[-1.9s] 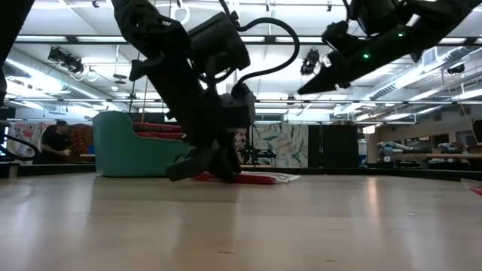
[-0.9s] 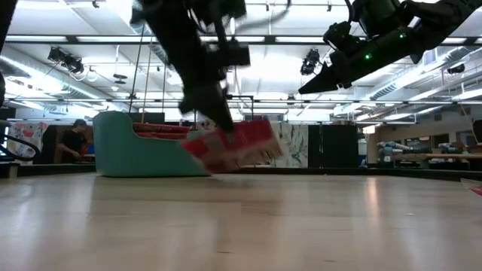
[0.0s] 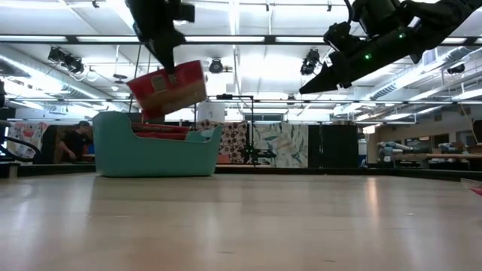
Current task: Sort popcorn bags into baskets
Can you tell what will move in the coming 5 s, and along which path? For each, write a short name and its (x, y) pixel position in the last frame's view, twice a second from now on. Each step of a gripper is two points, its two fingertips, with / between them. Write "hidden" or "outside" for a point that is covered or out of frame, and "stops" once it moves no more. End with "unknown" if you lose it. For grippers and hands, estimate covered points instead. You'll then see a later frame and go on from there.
red popcorn bag: (169, 90) (153, 107) (148, 118) (148, 123) stops
red popcorn bag: (477, 188) (477, 188) (477, 188) (477, 188) (477, 188) (477, 188) (475, 193) (352, 185) (258, 176) (250, 175) (250, 175)
robot's left gripper: (175, 72)/(175, 72) (159, 91)/(159, 91) (155, 103)/(158, 107) (211, 100)/(214, 100) (217, 116)/(218, 118) (220, 110)/(220, 112) (219, 103)/(219, 106) (206, 83)/(207, 84) (211, 99)/(212, 100) (243, 136)/(245, 140) (235, 166)/(231, 173)
robot's right gripper: (300, 91)/(300, 91) (300, 91)/(301, 91) (300, 91)/(301, 91) (299, 87)/(299, 87) (297, 68)/(297, 68) (450, 108)/(449, 109) outside (338, 182)/(338, 182) (278, 102)/(278, 102) (292, 87)/(293, 87) (300, 89)/(301, 89)

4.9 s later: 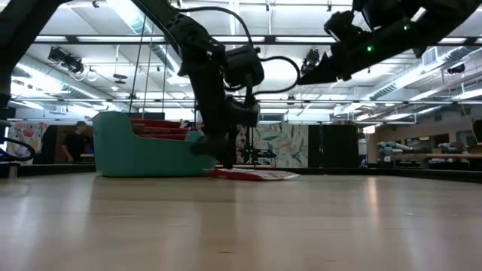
red popcorn bag: (250, 175) (250, 175) (250, 174) (246, 163) (228, 122) (186, 114) (145, 105) (144, 110) (143, 114) (145, 116) (146, 118)
robot's left gripper: (237, 163)/(234, 170) (240, 167)/(233, 174) (238, 176)/(232, 182) (239, 172)/(239, 172) (222, 102)/(222, 102) (183, 66)/(183, 66) (152, 88)/(152, 88) (145, 106)/(145, 107) (147, 108)/(148, 111) (186, 83)/(188, 83) (187, 73)/(188, 72)
robot's right gripper: (298, 83)/(298, 83) (302, 90)/(302, 90) (300, 88)/(300, 88) (300, 88)/(300, 88) (302, 91)/(302, 91) (302, 90)/(302, 90) (301, 88)/(301, 88) (300, 85)/(300, 85) (299, 85)/(299, 85) (301, 86)/(301, 86) (322, 67)/(322, 67)

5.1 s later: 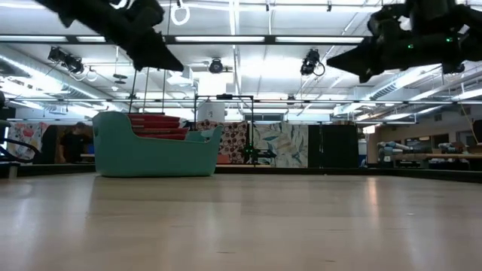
robot's left gripper: (185, 70)/(185, 70) (158, 64)/(158, 64) (146, 66)/(146, 66) (139, 68)/(139, 68) (135, 65)/(135, 64) stops
robot's right gripper: (327, 63)/(327, 63) (348, 53)/(348, 53) (362, 57)/(362, 57) (366, 63)/(366, 63) (366, 68)/(366, 69) stops

